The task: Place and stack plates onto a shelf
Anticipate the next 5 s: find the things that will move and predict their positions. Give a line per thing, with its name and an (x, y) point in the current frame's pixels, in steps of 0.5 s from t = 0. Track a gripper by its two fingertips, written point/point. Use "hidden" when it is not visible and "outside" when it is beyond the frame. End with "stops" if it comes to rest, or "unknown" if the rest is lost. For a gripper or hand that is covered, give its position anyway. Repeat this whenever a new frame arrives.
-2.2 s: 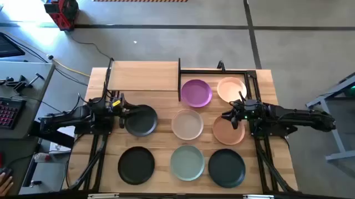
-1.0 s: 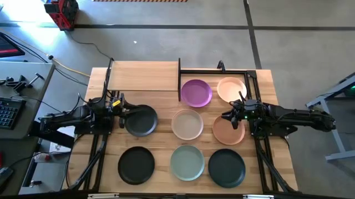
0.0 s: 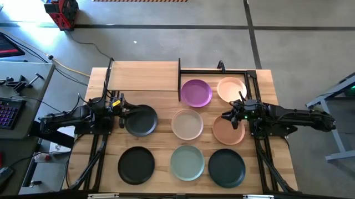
robot's left gripper: (140, 108)/(140, 111) (139, 107)/(140, 110) (139, 107)/(140, 110) (139, 107)/(140, 110) (138, 100)/(138, 104) (137, 96)/(138, 99) (142, 107)/(143, 111) (144, 117)/(144, 121) (143, 127)/(144, 131) (145, 134)/(145, 137) (144, 134)/(145, 138)
robot's right gripper: (221, 117)/(222, 115) (221, 117)/(222, 115) (221, 117)/(222, 115) (221, 117)/(222, 115) (220, 114)/(220, 112) (223, 104)/(223, 101) (227, 101)/(227, 98) (219, 103)/(220, 100) (215, 105)/(216, 102) stops

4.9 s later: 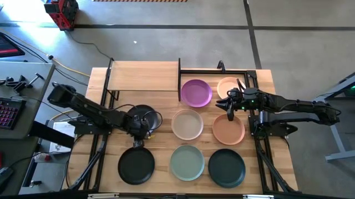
dark gray plate: (141, 121) (141, 118) (141, 118) (142, 120) (142, 121) (138, 111) (132, 97) (120, 75) (121, 70) (123, 71) (124, 73)
robot's left gripper: (144, 134)/(145, 138) (145, 132)/(145, 135) (145, 134)/(145, 135) (144, 135)/(144, 136) (143, 136)/(143, 136) (140, 131)/(140, 131) (134, 114)/(134, 114) (128, 91)/(128, 91) (130, 82)/(130, 82) (134, 81)/(134, 81) (135, 83)/(135, 83)

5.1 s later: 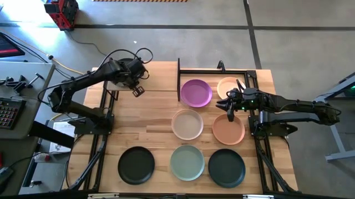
robot's left gripper: (135, 82)/(135, 83) (135, 83)/(136, 84) (136, 79)/(138, 81) (138, 88)/(140, 91) (144, 102)/(145, 105) (147, 110)/(148, 113) stops
robot's right gripper: (216, 105)/(217, 103) (216, 105)/(216, 103) (216, 105)/(216, 103) (216, 112)/(216, 110) (214, 132)/(213, 129) (211, 148)/(210, 145) (213, 153)/(211, 150) (214, 155)/(213, 152) (215, 156)/(214, 153) stops

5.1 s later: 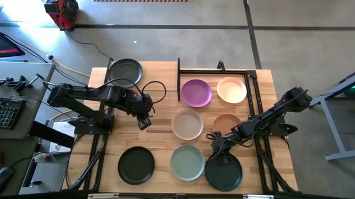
dark teal plate: (224, 171) (218, 165) (207, 151) (195, 126) (189, 108) (187, 100) (185, 96) (184, 95) (184, 95) (182, 95) (175, 95)
robot's left gripper: (147, 112)/(148, 115) (150, 106)/(152, 109) (155, 100)/(157, 103) (161, 97)/(163, 99) (166, 92)/(168, 94) (165, 85)/(167, 88) (165, 84)/(167, 86) (167, 85)/(169, 88) (168, 86)/(170, 89) (168, 85)/(168, 86) (165, 85)/(165, 85)
robot's right gripper: (214, 155)/(214, 155) (212, 149)/(212, 149) (206, 135)/(206, 135) (197, 107)/(197, 107) (198, 91)/(198, 91) (194, 83)/(194, 83) (194, 79)/(194, 79) (193, 79)/(193, 79) (194, 80)/(194, 80) (193, 80)/(193, 80) (191, 80)/(193, 76)

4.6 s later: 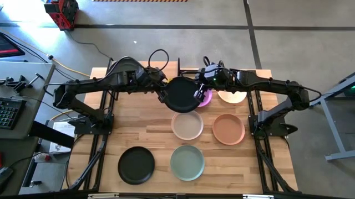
dark teal plate: (182, 95) (174, 96) (159, 82) (144, 67) (127, 66) (125, 66) (124, 66) (125, 69) (126, 72) stops
robot's left gripper: (168, 85)/(168, 85) (162, 83)/(162, 83) (144, 73)/(144, 73) (126, 66)/(126, 66) (109, 68)/(110, 68) (106, 68)/(107, 68) (107, 69)/(107, 69) (107, 70)/(108, 70) (107, 71)/(110, 71) (107, 74)/(110, 73) (117, 81)/(120, 81)
robot's right gripper: (193, 80)/(193, 80) (191, 79)/(193, 75) (193, 77)/(195, 72) (195, 80)/(197, 75) (197, 83)/(199, 78) (198, 85)/(199, 80) (198, 85)/(200, 81) (199, 86)/(201, 82) (200, 87)/(202, 82) (200, 87)/(202, 82) (204, 97)/(205, 92)

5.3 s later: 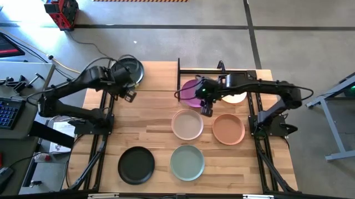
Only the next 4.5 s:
robot's left gripper: (123, 91)/(126, 92) (128, 103)/(130, 105) (128, 110)/(130, 112) stops
robot's right gripper: (200, 104)/(201, 100) (194, 110)/(194, 106) (191, 108)/(192, 104) (193, 109)/(193, 104) (192, 106)/(192, 104) (194, 106)/(194, 106) (194, 108)/(194, 107) (192, 107)/(192, 105) (194, 105)/(194, 105) (197, 106)/(197, 106)

